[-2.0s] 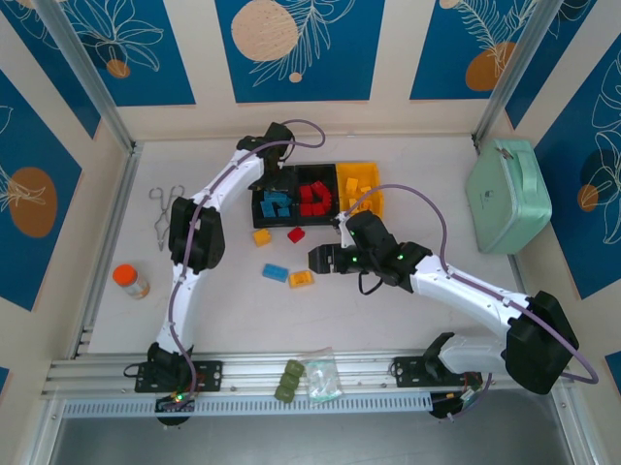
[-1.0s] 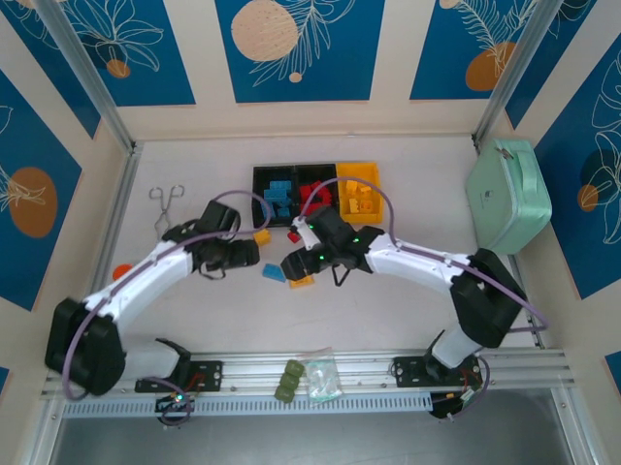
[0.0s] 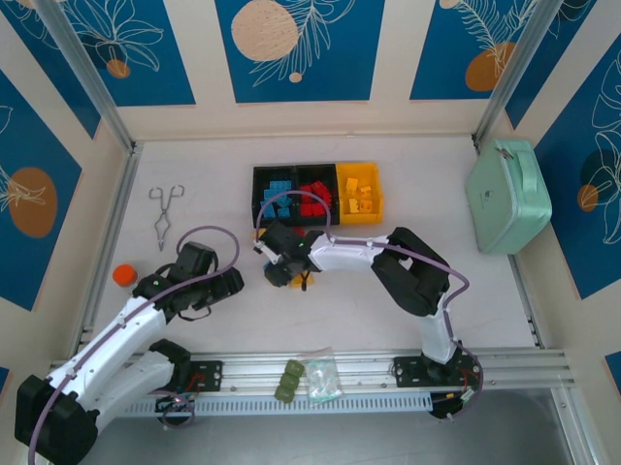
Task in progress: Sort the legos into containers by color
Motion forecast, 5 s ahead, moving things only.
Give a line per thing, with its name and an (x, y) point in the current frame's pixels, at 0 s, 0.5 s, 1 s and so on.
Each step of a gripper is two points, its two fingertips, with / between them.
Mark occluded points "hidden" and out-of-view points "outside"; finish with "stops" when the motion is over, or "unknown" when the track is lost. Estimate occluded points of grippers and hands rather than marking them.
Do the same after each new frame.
blue rectangular lego brick: (276, 272) (271, 220) hidden hidden hidden (272, 207) stops
long yellow lego brick: (301, 279) (301, 279) (301, 279) (301, 279) (301, 279) (301, 279) (301, 279) (301, 279) (301, 275) (312, 251) (339, 209)
robot's left gripper: (214, 293)/(237, 282) (219, 289)/(241, 277) (225, 286)/(246, 274) (225, 287)/(247, 275) (228, 288)/(249, 276) (233, 289)/(254, 277) (234, 296)/(255, 285) (233, 300)/(254, 290) (232, 303)/(253, 293) (245, 295)/(266, 286) (266, 285)/(288, 278)
robot's right gripper: (276, 275)/(282, 269) (273, 237)/(280, 232) (271, 205)/(279, 202) (271, 207)/(287, 202) (282, 217)/(300, 212) (295, 255)/(320, 248) (298, 269)/(324, 264) (295, 281)/(323, 275) (296, 281)/(315, 276) (303, 251)/(323, 248) (344, 206)/(362, 211)

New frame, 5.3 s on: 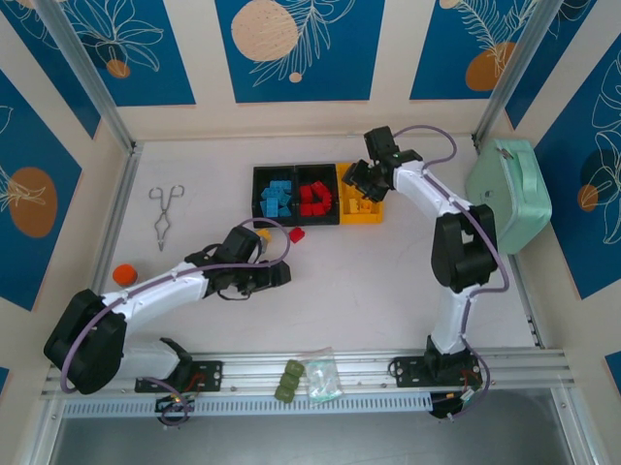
robot's left gripper: (266, 284)/(288, 278) (265, 285)/(287, 278) (255, 276)/(278, 270) (247, 254)/(270, 250) (250, 239)/(275, 235) (253, 235)/(266, 234) (254, 234)/(266, 232) (290, 220)/(302, 219) (330, 203)/(342, 202) (348, 188)/(360, 189) (345, 190)/(364, 192)
robot's right gripper: (350, 184)/(365, 194) (346, 183)/(362, 199) (345, 184)/(362, 200) (335, 232)/(355, 240) (345, 261)/(366, 268) (346, 260)/(366, 267) (346, 260)/(366, 267) (362, 255)/(382, 265) (378, 257)/(396, 268) (378, 262)/(396, 273) (378, 263)/(396, 274)

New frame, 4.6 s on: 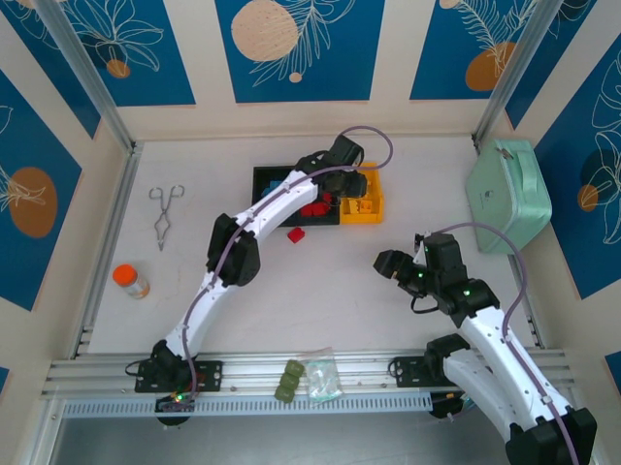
robot's left gripper: (350, 189)/(361, 190) (343, 192)/(363, 194) (317, 198)/(338, 201) (282, 231)/(311, 232) (283, 233)/(311, 233) (282, 235)/(308, 236) (289, 234)/(304, 234) (287, 237)/(301, 237) (292, 227)/(307, 227) (309, 199)/(323, 198) (309, 190)/(325, 189)
robot's right gripper: (378, 262)/(396, 273) (378, 263)/(396, 274) (366, 267)/(385, 276) (356, 266)/(377, 274) (358, 264)/(378, 272) (360, 263)/(380, 271) (362, 262)/(382, 271) (362, 265)/(382, 274) (353, 267)/(374, 274) stops

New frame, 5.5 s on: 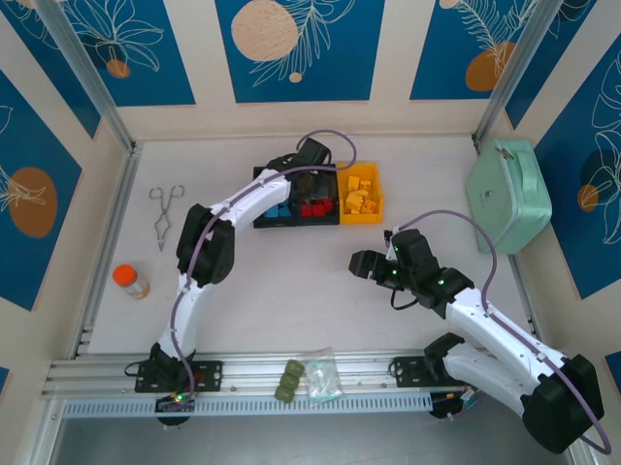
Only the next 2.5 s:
robot's left gripper: (305, 191)/(326, 190) (289, 198)/(311, 198) (250, 218)/(281, 218) (186, 219)/(223, 214) (171, 234)/(206, 231) (178, 223)/(212, 223)
robot's right gripper: (353, 263)/(374, 269) (351, 256)/(373, 262) (354, 230)/(383, 236) (379, 207)/(413, 215) (401, 218)/(435, 219) (398, 216)/(431, 217)

